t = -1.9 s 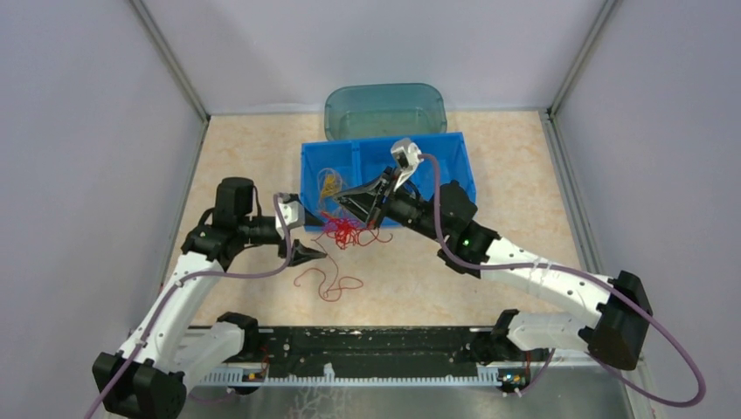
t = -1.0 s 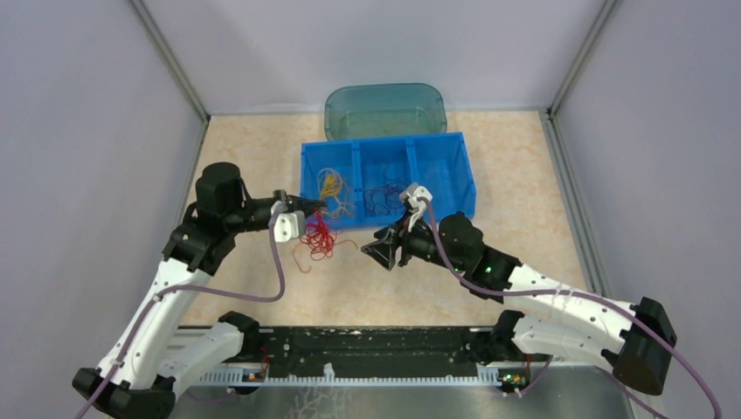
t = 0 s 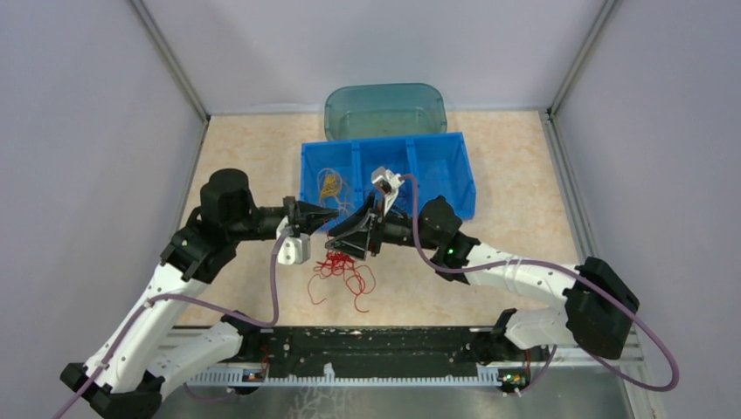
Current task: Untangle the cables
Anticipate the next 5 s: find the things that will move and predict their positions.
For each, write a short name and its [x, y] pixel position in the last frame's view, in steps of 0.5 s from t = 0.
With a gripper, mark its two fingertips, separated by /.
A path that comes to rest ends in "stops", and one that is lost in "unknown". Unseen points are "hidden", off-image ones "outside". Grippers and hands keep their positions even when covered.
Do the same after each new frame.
red cable: [338, 263] [338, 256] [342, 241] [340, 208] [333, 160] [318, 145] [346, 167] [394, 177] [419, 172] [436, 164] [440, 168]
red cable: [344, 273] [341, 273] [355, 278] [354, 285] [357, 285] [361, 300] stops
red cable: [336, 273] [334, 274] [351, 279] [351, 286] [355, 286] [359, 300] stops
robot's left gripper: [339, 214]/[339, 214] [344, 200]/[344, 200] [347, 169]/[347, 169] [341, 125]/[341, 125] [311, 53]/[311, 53] outside [335, 68]/[335, 68] [404, 88]/[404, 88] [448, 78]/[448, 78] [456, 89]/[456, 89] [447, 121]/[447, 134]
robot's right gripper: [325, 243]/[328, 232] [312, 251]/[313, 245] [318, 258]/[319, 253] [337, 272]/[340, 267] [343, 272]/[349, 264] [347, 274]/[358, 261] [365, 226]/[382, 213] [440, 177]/[463, 181] [479, 179]/[500, 190] stops

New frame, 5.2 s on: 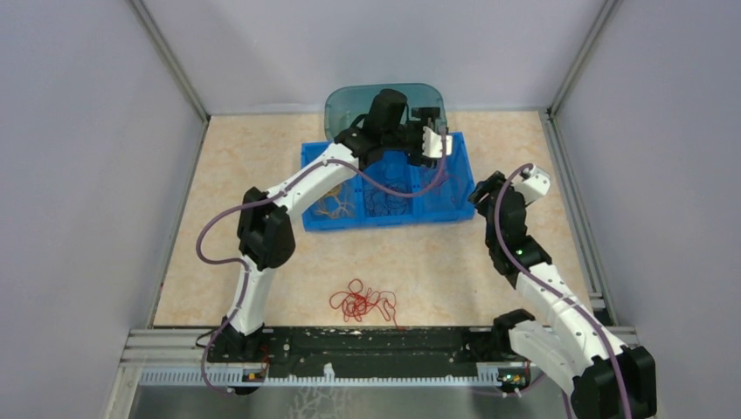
red cable: [362, 303] [362, 303] [362, 303] [362, 303] [371, 286] [369, 262] [355, 257] [361, 247] [364, 238] stops
red cable: [360, 303] [360, 303] [360, 303] [360, 303] [369, 287] [367, 268] [352, 265] [359, 254] [362, 246] stops
robot's left gripper: [441, 120]/[439, 153] [428, 131]/[422, 166] [358, 175]/[358, 212] [352, 178]/[352, 216] [353, 181]/[353, 218] [362, 215]/[359, 251] [364, 233]/[363, 240] [363, 235]/[363, 235] [359, 210]/[359, 210] [358, 217]/[358, 217] [366, 219]/[366, 219]
robot's right gripper: [481, 182]/[499, 194] [462, 177]/[479, 185] [384, 232]/[396, 227] [385, 295]/[394, 289] [385, 286]/[385, 286] [370, 236]/[370, 236] [361, 232]/[361, 232] [363, 234]/[364, 234] [374, 233]/[382, 221] [376, 220]/[386, 204] [359, 223]/[367, 205]

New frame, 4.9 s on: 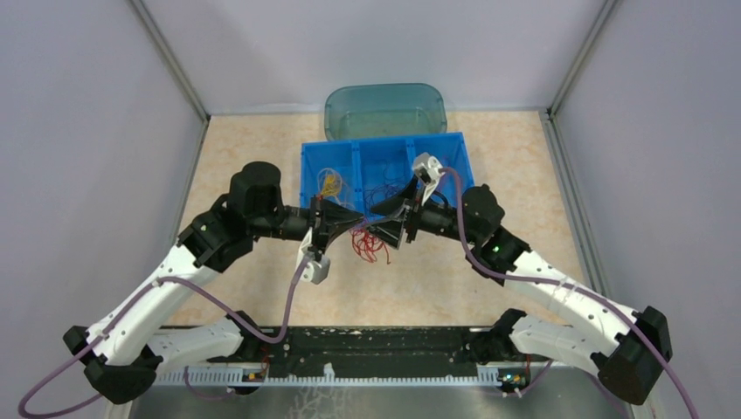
red cable: [367, 242] [368, 237] [368, 229] [368, 207] [360, 163] [369, 154] [385, 164] [435, 166] [450, 170] [440, 167] [442, 165]
red cable: [368, 248] [365, 251] [363, 253] [368, 253] [384, 281] [396, 301] stops
robot's left gripper: [364, 219]/[364, 219] [374, 213]/[374, 213] [377, 182]/[377, 182] [369, 138]/[369, 138] [338, 85]/[338, 85] [326, 49]/[326, 49] [388, 88]/[388, 88] [441, 106]/[441, 106] [453, 111]/[453, 111] [450, 102]/[450, 102] [452, 100]/[452, 100]
robot's right gripper: [362, 224]/[369, 207] [349, 224]/[356, 209] [356, 234]/[365, 225] [357, 241]/[368, 232] [362, 250]/[377, 240] [371, 253]/[386, 244] [424, 184]/[445, 185] [487, 199]/[505, 209] stops

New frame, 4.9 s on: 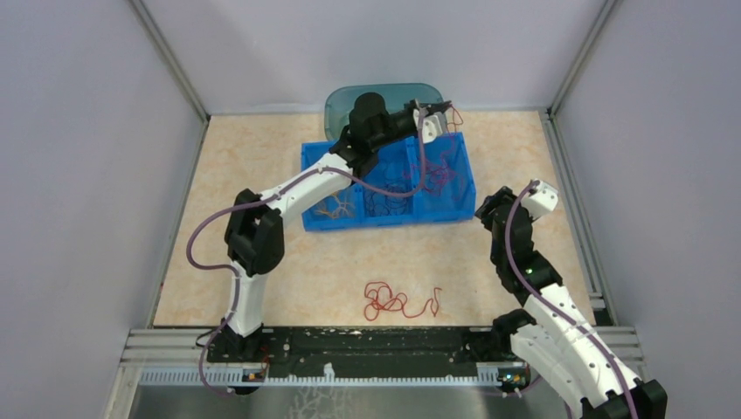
red cable: [441, 166] [445, 163] [445, 171] [446, 178] [447, 185] stops
red cable: [396, 301] [396, 301] [396, 301] [396, 301] [396, 301] [396, 301] [396, 301] [394, 289] [395, 242] [434, 136] [442, 132]
robot's left gripper: [451, 104]/[451, 104] [454, 92]/[454, 92] [451, 113]/[451, 113] [439, 139]/[440, 155] [418, 147]/[418, 173] [349, 97]/[363, 130] [295, 109]/[317, 136] [292, 114]/[315, 142] [292, 120]/[315, 146] [283, 121]/[308, 144] [281, 118]/[308, 140]
robot's right gripper: [490, 197]/[507, 207] [489, 197]/[506, 207] [489, 195]/[506, 206] [488, 194]/[505, 204] [464, 182]/[480, 190] [440, 184]/[457, 189] [368, 278]/[385, 263] [377, 299]/[384, 293] [384, 224]/[385, 224] [440, 134]/[440, 134] [445, 130]/[446, 130]

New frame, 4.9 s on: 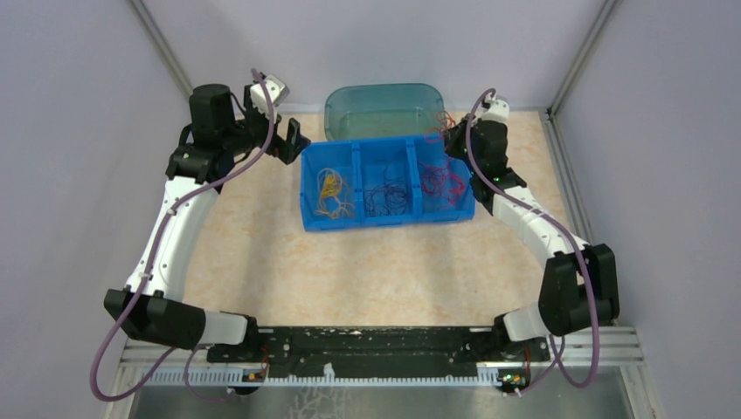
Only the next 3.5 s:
red cable: [442, 130] [441, 150] [439, 180] stops
robot's left gripper: [281, 118]/[308, 140] [280, 119]/[307, 138] [279, 117]/[306, 137] [265, 119]/[294, 135] [261, 168]/[287, 177] [263, 185]/[289, 192] [261, 186]/[288, 191] [262, 200]/[290, 206]
robot's right gripper: [446, 132]/[446, 132] [443, 144]/[443, 144] [435, 172]/[440, 173] [427, 148]/[459, 154] [482, 175]/[514, 189] [499, 202]/[531, 216] [492, 199]/[525, 209] [489, 200]/[522, 209]

